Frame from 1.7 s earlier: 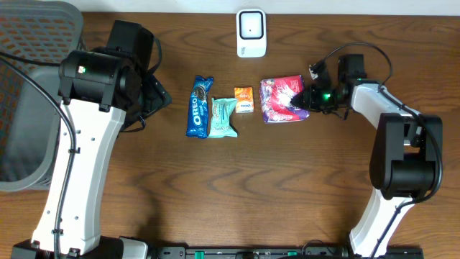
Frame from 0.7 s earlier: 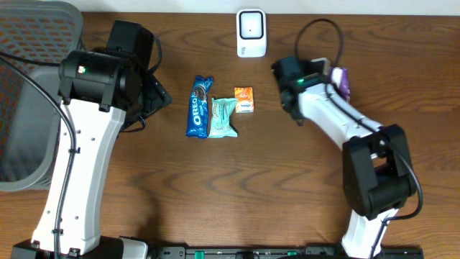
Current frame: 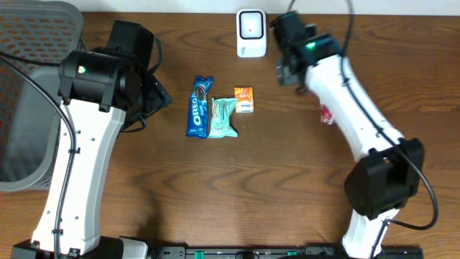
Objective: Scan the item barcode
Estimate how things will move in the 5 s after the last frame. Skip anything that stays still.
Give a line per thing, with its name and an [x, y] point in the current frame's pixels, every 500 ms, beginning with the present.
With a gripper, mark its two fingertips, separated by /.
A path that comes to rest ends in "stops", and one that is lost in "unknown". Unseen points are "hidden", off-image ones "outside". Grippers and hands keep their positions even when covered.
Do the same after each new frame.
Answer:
pink and purple packet: [334, 94] [334, 94] [314, 96] [301, 98] stops
right gripper: [296, 75]/[289, 78] [335, 82]/[337, 84] [323, 86]/[331, 88] [311, 81]/[319, 84] [318, 88]/[326, 91] [315, 96]/[322, 97] [306, 92]/[315, 94] [308, 83]/[317, 85] [319, 80]/[329, 82] [307, 91]/[325, 99] [308, 95]/[316, 99]

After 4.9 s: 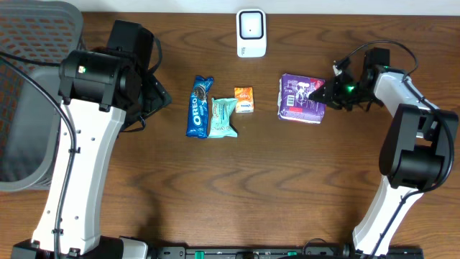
pink and purple packet: [302, 99] [306, 93] [310, 88] [310, 84] [299, 89] [287, 87] [272, 63] [257, 38] [261, 22] [347, 40] [424, 62]
right gripper: [309, 97]/[318, 101] [305, 88]/[309, 94] [302, 80]/[300, 86] [300, 74]/[294, 81] [302, 79]/[304, 84] [301, 79]/[308, 82] [284, 59]/[290, 64] [267, 39]/[272, 47] [270, 28]/[274, 36] [354, 46]/[359, 53] [431, 67]/[435, 73]

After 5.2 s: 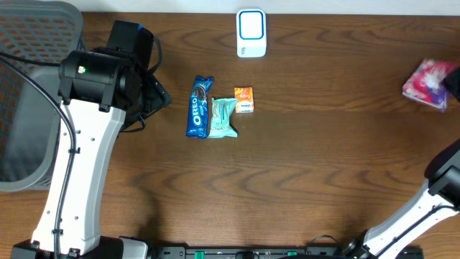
pink and purple packet: [431, 85] [433, 87] [436, 90] stops
small orange tissue pack: [244, 100] [244, 100] [244, 100] [244, 100] [243, 100] [242, 101] [256, 100] [254, 107] [256, 81] hidden hidden
right gripper: [441, 82]/[446, 87] [374, 79]/[379, 83] [307, 75]/[313, 78] [251, 77]/[258, 80] [242, 94]/[252, 96] [242, 101]/[250, 101] [258, 101]/[263, 103] [256, 108]/[260, 110] [258, 81]/[262, 83] [254, 44]/[258, 46] [251, 23]/[256, 24]

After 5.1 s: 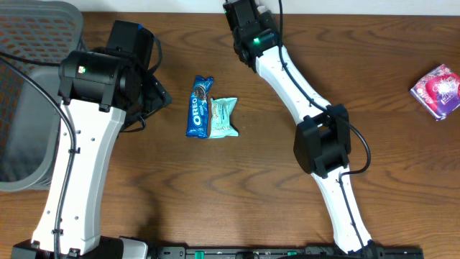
mint green wipes packet: [223, 118] [223, 118] [223, 118] [223, 118] [223, 118] [223, 118] [225, 119] [234, 122] [235, 124] [236, 110] [236, 109]
right gripper: [252, 22]/[256, 23] [330, 19]/[335, 20] [398, 68]/[404, 69] [352, 67]/[365, 68] [290, 77]/[303, 78] [230, 93]/[239, 93] [220, 109]/[229, 109] [237, 106]/[245, 106] [227, 123]/[238, 121] [238, 109]/[245, 109] [242, 97]/[252, 97]

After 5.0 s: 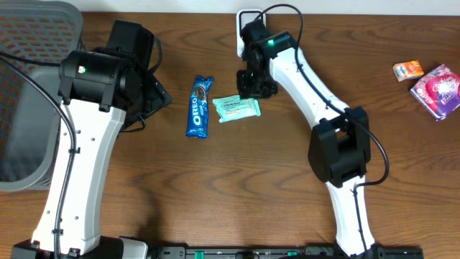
mint green wipes packet: [236, 109] [237, 106] [237, 101] [238, 95] stops
right gripper: [242, 96]/[252, 96] [230, 104]/[241, 105] [230, 95]/[240, 98] [229, 86]/[239, 92] [230, 91]/[241, 96] [236, 96]/[246, 99] [241, 93]/[251, 94] [227, 88]/[239, 90] [229, 90]/[241, 93] [232, 93]/[243, 96] [233, 92]/[243, 98]

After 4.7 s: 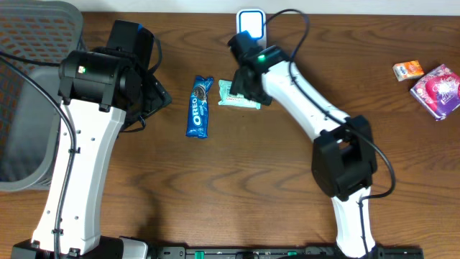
mint green wipes packet: [239, 95] [238, 94] [237, 94] [253, 96] [257, 99] [255, 100] [245, 95] [231, 89] [227, 90] [234, 114] [255, 127]
right gripper: [233, 94]/[244, 97] [232, 90]/[242, 98] [233, 88]/[242, 100] [257, 90]/[264, 96] [257, 99]/[272, 105] [255, 100]/[265, 105] [245, 95]/[253, 100] [231, 90]/[238, 95] [228, 92]/[235, 97] [235, 115]/[242, 119] [253, 126]/[260, 129]

